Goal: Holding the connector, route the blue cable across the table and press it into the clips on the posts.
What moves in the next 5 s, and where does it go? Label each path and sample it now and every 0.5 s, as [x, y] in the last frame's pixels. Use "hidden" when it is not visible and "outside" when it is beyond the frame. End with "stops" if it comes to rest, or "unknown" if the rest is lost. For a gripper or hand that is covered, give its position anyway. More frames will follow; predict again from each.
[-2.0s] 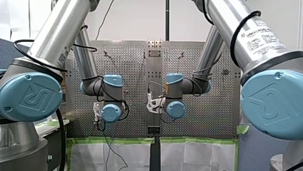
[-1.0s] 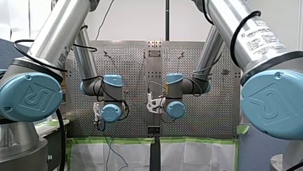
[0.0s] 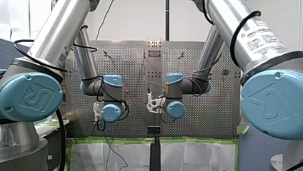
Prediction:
blue cable with connector: [114, 133] [114, 133] [114, 133] [114, 133] [113, 134] [113, 134] [113, 131] [109, 124] [105, 120] [101, 116] [98, 111]
robot's left gripper: [123, 103] [123, 103] [124, 103] [124, 103] [124, 103] [124, 103] [116, 100] [111, 88] [111, 74] [105, 65] [101, 59]
robot's right gripper: [162, 102] [162, 102] [162, 102] [162, 102] [159, 106] [160, 111] [157, 101] [150, 78] [143, 77] [138, 71] [135, 63]

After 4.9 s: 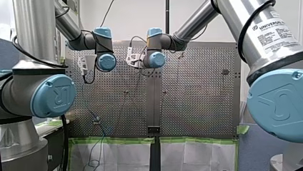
blue cable with connector: [98, 112] [98, 107] [98, 105] [98, 103] [98, 102] [98, 100] [98, 100] [98, 101] [99, 102] stops
robot's left gripper: [101, 59] [99, 55] [97, 55] [96, 53] [96, 55] [98, 56] [96, 59] [96, 62] [96, 64] [94, 65] [97, 65]
robot's right gripper: [135, 65] [134, 57] [132, 58] [129, 54] [128, 50] [128, 51] [128, 53] [130, 55] [132, 58] [133, 59] [132, 60]

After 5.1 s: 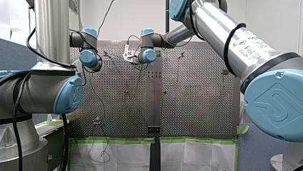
blue cable with connector: [101, 102] [101, 102] [100, 102] [102, 103] [102, 103] [103, 103] [103, 103] [104, 103] [104, 102] [105, 100] [106, 98]
robot's left gripper: [98, 66] [103, 55] [108, 48] [112, 50] [115, 55] [116, 61] [115, 62] [113, 68] [112, 78] [113, 86] [114, 93]
robot's right gripper: [132, 61] [133, 63] [133, 63] [133, 63] [133, 63] [133, 64] [133, 64] [134, 69] [136, 79] [137, 88] [139, 91]

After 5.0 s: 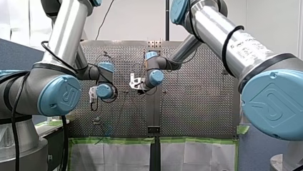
robot's left gripper: [114, 93] [116, 92] [117, 92] [117, 89] [115, 93] [116, 93] [120, 89] [130, 86] [135, 89] stops
robot's right gripper: [139, 91] [142, 94] [146, 92] [148, 91] [150, 92] [152, 93] [153, 93] [154, 94] [154, 91] stops

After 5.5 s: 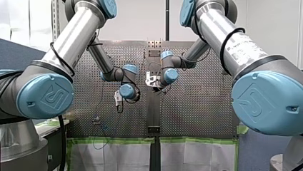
blue cable with connector: [109, 98] [109, 97] [108, 95] [107, 92] [106, 90] [104, 86] [105, 87] [107, 86] [108, 86] [109, 86] [110, 86]
robot's left gripper: [138, 95] [138, 94] [137, 85] [136, 74] [135, 63] [133, 51] [137, 57] [135, 55] [136, 59] stops
robot's right gripper: [154, 89] [154, 87] [154, 81] [154, 67] [155, 56] [156, 43] [157, 52] [160, 52] [165, 52] stops

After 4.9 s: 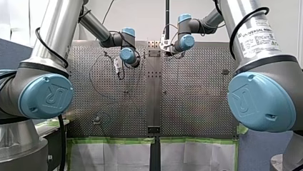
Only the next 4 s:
robot's left gripper: [137, 62] [139, 56] [144, 48] [152, 44] [155, 48] [156, 53] [158, 55] [157, 55] [155, 59]
robot's right gripper: [167, 53] [169, 53] [170, 52] [171, 49] [171, 48] [171, 49] [172, 49] [172, 49] [171, 53]

